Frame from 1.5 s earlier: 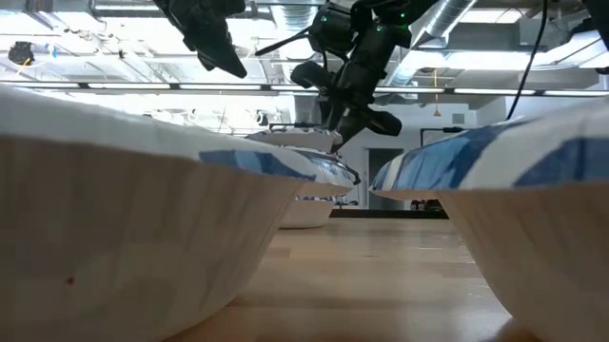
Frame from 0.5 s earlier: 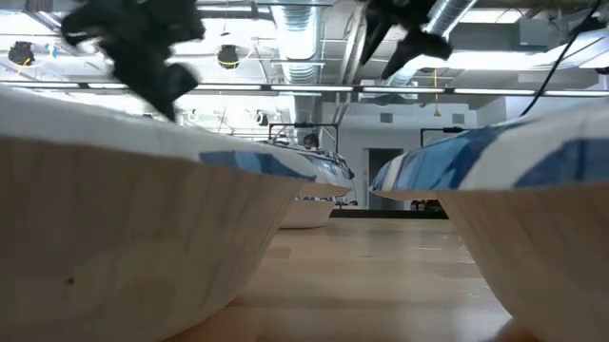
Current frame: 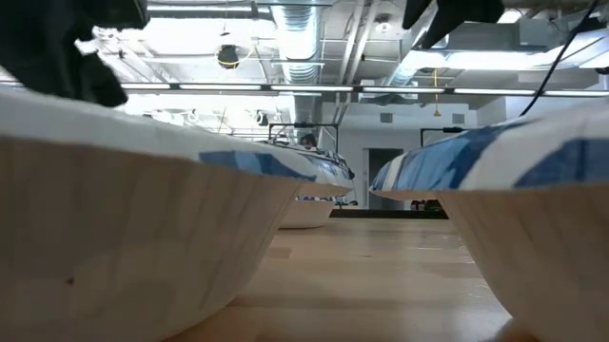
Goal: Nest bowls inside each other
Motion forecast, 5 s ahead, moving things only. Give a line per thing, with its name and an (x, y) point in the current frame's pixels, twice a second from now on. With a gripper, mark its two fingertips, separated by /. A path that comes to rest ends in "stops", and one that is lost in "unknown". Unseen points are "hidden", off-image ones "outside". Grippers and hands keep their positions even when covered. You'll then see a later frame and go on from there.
blue-patterned paper bowl: (119, 214) (112, 209) (106, 205) (193, 58) (262, 81) (277, 148) (279, 160) (281, 157) stops
blue-patterned paper bowl: (547, 214) (547, 214) (547, 214) (547, 214) (547, 214) (547, 214) (547, 214) (547, 214) (547, 214) (547, 214) (538, 176)
blue-patterned paper bowl: (547, 220) (547, 220) (547, 220) (547, 220) (547, 220) (547, 220) (547, 220) (547, 220) (547, 220) (547, 220) (538, 185)
robot's left gripper: (79, 125)/(66, 113) (74, 214)/(19, 188) (67, 223)/(44, 213) (188, 40)/(188, 40) (249, 107)/(249, 107) (253, 149)/(253, 149) (258, 151)/(260, 147) (247, 140)/(250, 131) (275, 16)/(276, 0) (280, 7)/outside (285, 4)/outside
robot's right gripper: (404, 30)/(424, 49) (425, 25)/(446, 47) (436, 30)/(455, 49) (442, 35)/(463, 52) (413, 42)/(439, 57) (406, 47)/(433, 61) (434, 59)/(460, 67) (460, 74)/(485, 78) (516, 123)/(539, 121) (560, 132)/(600, 132) outside

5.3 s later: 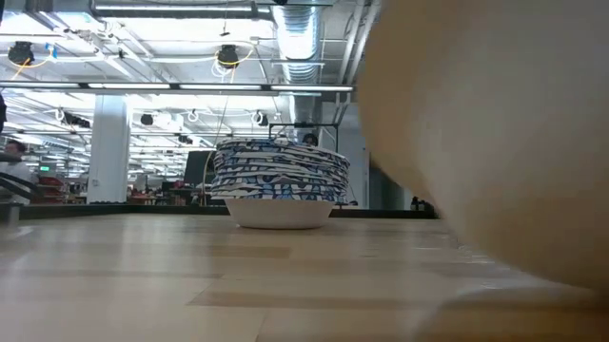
blue-patterned paper bowl: (523, 119) (514, 190) (403, 121) (313, 74) (302, 109) (291, 145) (288, 152) stops
blue-patterned paper bowl: (523, 131) (516, 207) (510, 219) (506, 228) (506, 228) (506, 228) (506, 228) (506, 228) (510, 228) (525, 230) (533, 230)
robot's left gripper: (284, 3)/outside (284, 3)/outside (286, 2)/outside (263, 4)/outside outside outside outside (306, 40)/outside (324, 178)/(346, 146) (380, 190)/(408, 153) (390, 200)/(419, 169)
robot's right gripper: outside outside (421, 78)/(421, 78) (330, 64)/(329, 64) (315, 130)/(314, 130) (329, 137)/(323, 136) (377, 51)/(369, 63) (479, 48)/(493, 65) (499, 38)/(518, 56) (499, 40)/(517, 57) (502, 43)/(520, 58)

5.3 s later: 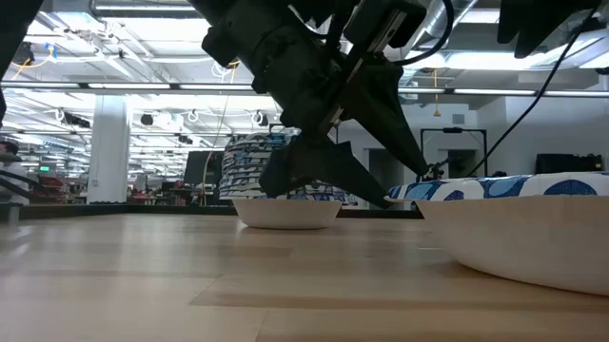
blue-patterned paper bowl: (533, 230) (514, 198) (524, 214) (533, 228) (491, 233) (448, 233) (381, 181) (351, 204) (305, 105) (288, 107) (290, 145)
robot's left gripper: (390, 201)/(420, 171) (346, 229)/(374, 208) (379, 126)/(404, 89) (360, 127)/(384, 89) (330, 140)/(348, 105) (244, 187)/(245, 172) (253, 229)/(261, 210) (287, 221)/(289, 217) (281, 60)/(281, 60) (275, 107)/(275, 107) (267, 152)/(267, 152)
robot's right gripper: (502, 43)/(520, 58) (565, 27)/(583, 50) outside outside (602, 211)/(603, 211) (526, 190)/(545, 197) (458, 147)/(492, 161) (455, 137)/(485, 145) (450, 141)/(479, 148) (466, 122)/(505, 141) (590, 119)/outside

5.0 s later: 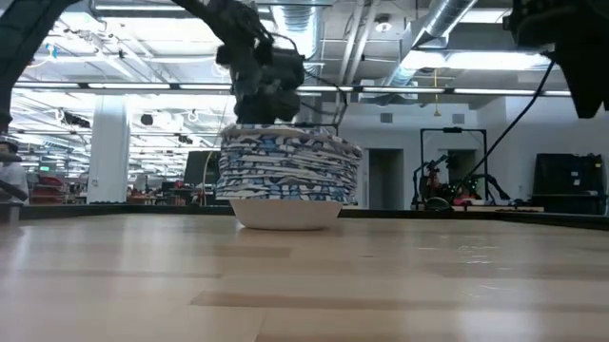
blue-patterned paper bowl: hidden hidden hidden hidden hidden hidden hidden hidden hidden (495, 21) (341, 62)
robot's left gripper: (267, 152)/(267, 152) (284, 146)/(286, 143) (263, 154)/(270, 143) (270, 108)/(274, 95) (312, 24)/(313, 2) outside outside outside outside (254, 3)/outside outside
robot's right gripper: (590, 119)/outside outside outside outside outside outside outside outside outside (501, 54)/(501, 55) (349, 74)/(350, 75)

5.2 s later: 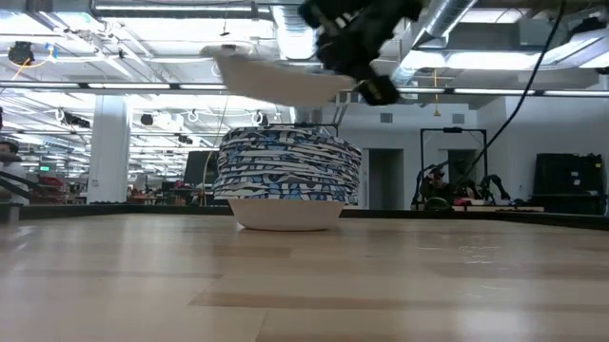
blue-patterned paper bowl: (280, 79) (290, 120) (291, 127) (293, 127) (292, 140) stops
robot's left gripper: outside (191, 27)/(181, 13) (196, 21)/(187, 7) (195, 21)/(186, 6) (195, 21)/(186, 6) (193, 26)/(188, 14) outside outside (163, 56)/(158, 40) (164, 101)/(158, 94) (164, 102)/(158, 95)
robot's right gripper: (321, 96)/(321, 97) (326, 127)/(326, 128) (330, 127)/(331, 128) (329, 126)/(339, 134) (349, 135)/(372, 147) (328, 3)/(342, 35) outside outside outside (523, 179)/(483, 189) (537, 205)/(496, 214)

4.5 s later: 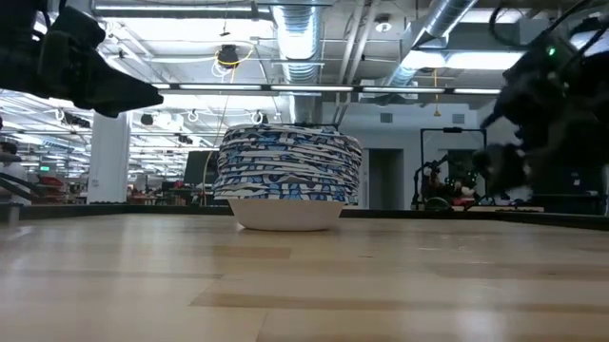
robot's right gripper: (523, 179)/(483, 189) (537, 205)/(496, 214) (537, 205)/(496, 214) (537, 205)/(496, 214) (497, 210)/(471, 212) outside outside outside/(502, 4) outside outside (532, 36)/(493, 66)

